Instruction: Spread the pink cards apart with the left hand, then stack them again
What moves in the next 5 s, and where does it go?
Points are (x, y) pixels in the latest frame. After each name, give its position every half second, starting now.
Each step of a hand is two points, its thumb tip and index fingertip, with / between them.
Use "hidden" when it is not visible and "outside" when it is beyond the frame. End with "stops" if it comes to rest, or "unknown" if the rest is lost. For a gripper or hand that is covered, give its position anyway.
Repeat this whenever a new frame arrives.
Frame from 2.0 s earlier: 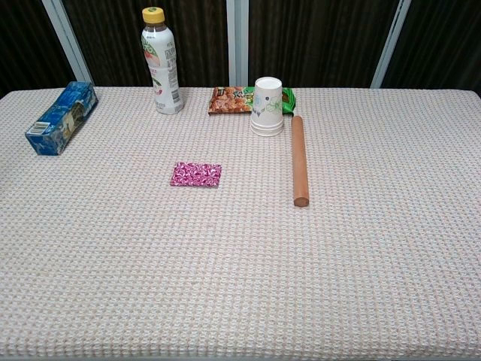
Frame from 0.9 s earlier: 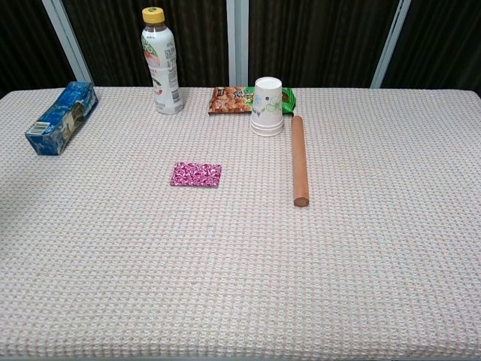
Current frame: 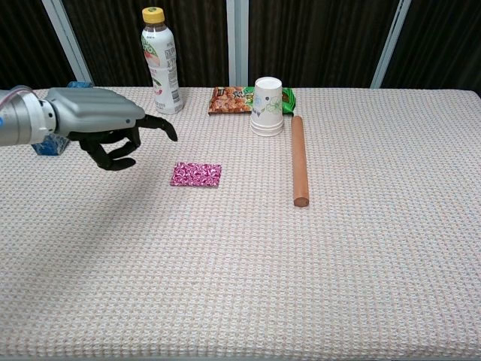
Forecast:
pink patterned card: (196, 174) (196, 174) (193, 180) (186, 193) (181, 211) stops
pink patterned card: (196, 175) (196, 175) (195, 177) (191, 183) (192, 180) (192, 180) (181, 181) (170, 182) (170, 182) (153, 180) (129, 178)
left robot hand: (134, 162)/(175, 140) (162, 178)/(196, 161) (161, 190)/(195, 175) (150, 205)/(189, 190) (145, 215)/(186, 199) (170, 193)/(204, 174) (162, 199)/(195, 180) (122, 195)/(158, 178) (160, 200)/(195, 182) (140, 206)/(175, 190) (113, 201)/(149, 184)

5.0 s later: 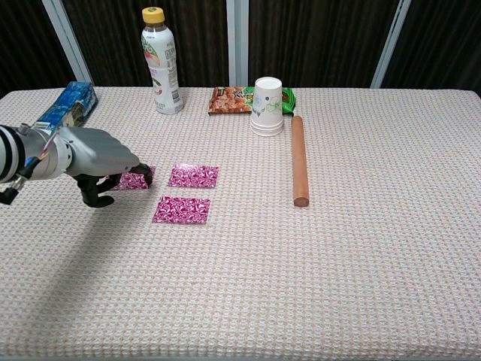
pink patterned card: (193, 176) (193, 176) (193, 176) (193, 176) (193, 177) (191, 178) (182, 183) (178, 204) (179, 206) (180, 210) (180, 210)
left robot hand: (113, 201)/(149, 184) (148, 178)/(178, 153) (178, 182)/(197, 153) (187, 189)/(202, 162) (189, 191)/(201, 165) (186, 192)/(199, 166) (175, 197)/(191, 170) (170, 220)/(186, 192) (173, 222)/(187, 194) (175, 225)/(189, 197) (163, 205)/(179, 174)

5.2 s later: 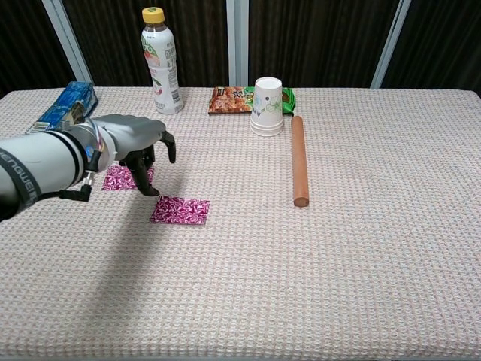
pink patterned card: (129, 178) (129, 178) (127, 179) (130, 177) (159, 187) (180, 198) (181, 205) (180, 208) stops
left robot hand: (157, 194)/(173, 162) (128, 192)/(141, 163) (125, 194)/(137, 167) (128, 191)/(139, 165) (155, 200)/(168, 173) (176, 211)/(190, 184) (176, 218)/(190, 191) (175, 221)/(189, 194) (177, 224)/(190, 195) (179, 209)/(196, 176) (113, 125)/(122, 77)

